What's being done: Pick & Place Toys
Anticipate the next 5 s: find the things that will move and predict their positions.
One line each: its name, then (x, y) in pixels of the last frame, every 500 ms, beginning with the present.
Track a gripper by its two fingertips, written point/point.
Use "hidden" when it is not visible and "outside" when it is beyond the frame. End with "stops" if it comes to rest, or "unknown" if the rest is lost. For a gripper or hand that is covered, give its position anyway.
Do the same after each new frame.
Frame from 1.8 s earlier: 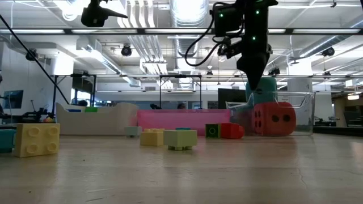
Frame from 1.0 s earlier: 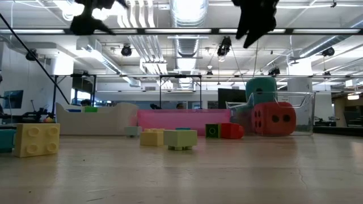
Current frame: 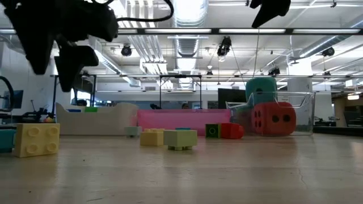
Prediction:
teal toy brick: (5, 141) (5, 141) (5, 141) hidden hidden (77, 73) (85, 81) (98, 93) (107, 104) (106, 111) (106, 113)
robot's left gripper: (66, 91)/(40, 74) (40, 114)/(2, 99) (32, 138)/(7, 138) (22, 147)/(7, 151) (23, 144)/(16, 147) (55, 98)/(57, 93) (84, 86)/(92, 83) (92, 99)/(99, 98) (107, 110)/(114, 110) (105, 117)/(112, 117) (108, 117)/(115, 117)
robot's right gripper: (252, 10)/(253, 28) (258, 14)/(256, 32) (260, 14)/(256, 31) (260, 13)/(255, 30) (260, 13)/(255, 30) (260, 13)/(255, 30) (252, 7)/(248, 26) (250, 6)/(247, 25) stops

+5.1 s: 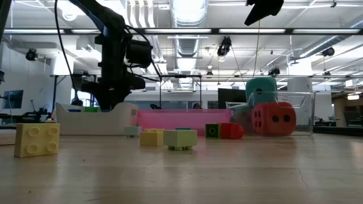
teal toy brick: (106, 113) (106, 114) (105, 114) (107, 112) (110, 104) (106, 102) (96, 102) (93, 104) hidden hidden hidden
robot's left gripper: (108, 117)/(115, 117) (107, 117)/(114, 117) (101, 117)/(121, 117) (106, 116)/(128, 112) (106, 108)/(127, 106) (102, 106)/(116, 105) (95, 105)/(104, 106) (96, 109)/(106, 111) (93, 104)/(102, 106) (73, 95)/(86, 92) (42, 91)/(54, 91)

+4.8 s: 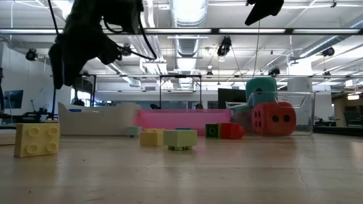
white card box: (15, 137) (15, 137) (27, 137) (48, 137) (68, 137) (77, 137) (78, 137) (79, 137) (81, 134) (89, 122) (85, 122)
robot's left gripper: (57, 88)/(68, 85) (23, 102)/(35, 104) outside/(16, 108) outside/(9, 131) (55, 133)/(82, 119) (89, 117)/(105, 93) (108, 108)/(77, 105) (100, 122)/(56, 125) (100, 123)/(53, 127) (100, 137)/(54, 145) (93, 139)/(62, 144)

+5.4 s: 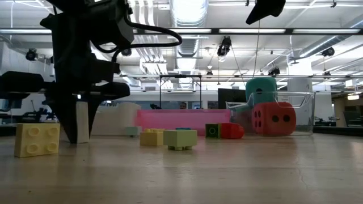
white card box: (82, 122) (111, 107) (139, 92) (167, 77) (169, 97) (160, 110) (157, 113) (155, 115) (158, 119) (159, 122) (159, 122)
robot's left gripper: (86, 140)/(79, 141) (124, 98)/(118, 98) (179, 67)/(181, 65) (180, 82)/(182, 80) (181, 105)/(184, 104) (172, 117)/(175, 116) (169, 121)/(172, 120) (168, 122)/(172, 121) (166, 123)/(176, 120) (169, 121)/(179, 117) (173, 112)/(182, 109)
robot's right gripper: outside/(248, 23) outside/(248, 23) outside/(249, 12) outside/(251, 5) outside/(252, 2) stops

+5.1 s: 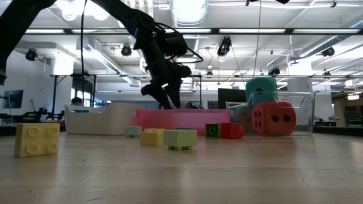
robot's left gripper: (170, 110)/(179, 107) (162, 88)/(164, 88) (161, 97)/(161, 97) (156, 110)/(156, 110) (156, 110)/(156, 110) (155, 111)/(155, 111) (151, 106)/(152, 105) (131, 86)/(133, 77) (80, 97)/(79, 86) (56, 105)/(57, 87) (41, 121)/(42, 102)

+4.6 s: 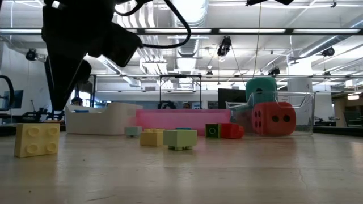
yellow toy brick: (37, 140) (37, 140) (37, 140) (38, 139) (40, 136) (86, 104) (114, 89) (117, 100) hidden hidden hidden
robot's left gripper: (58, 109)/(61, 90) (40, 124)/(42, 105) (44, 146)/(46, 135) (45, 147)/(43, 141) (46, 144)/(45, 141) (95, 101)/(97, 95) (124, 87)/(128, 84) (122, 98)/(127, 97) (123, 110)/(127, 108) (125, 112)/(130, 111) (125, 114)/(129, 113)
robot's right gripper: outside/(249, 4) outside/(249, 4) outside/(249, 3) outside/(249, 3) outside/(249, 3) outside/(249, 3) outside/(249, 3) outside/(248, 5) outside/(247, 7) outside/(246, 12) outside/(245, 11)

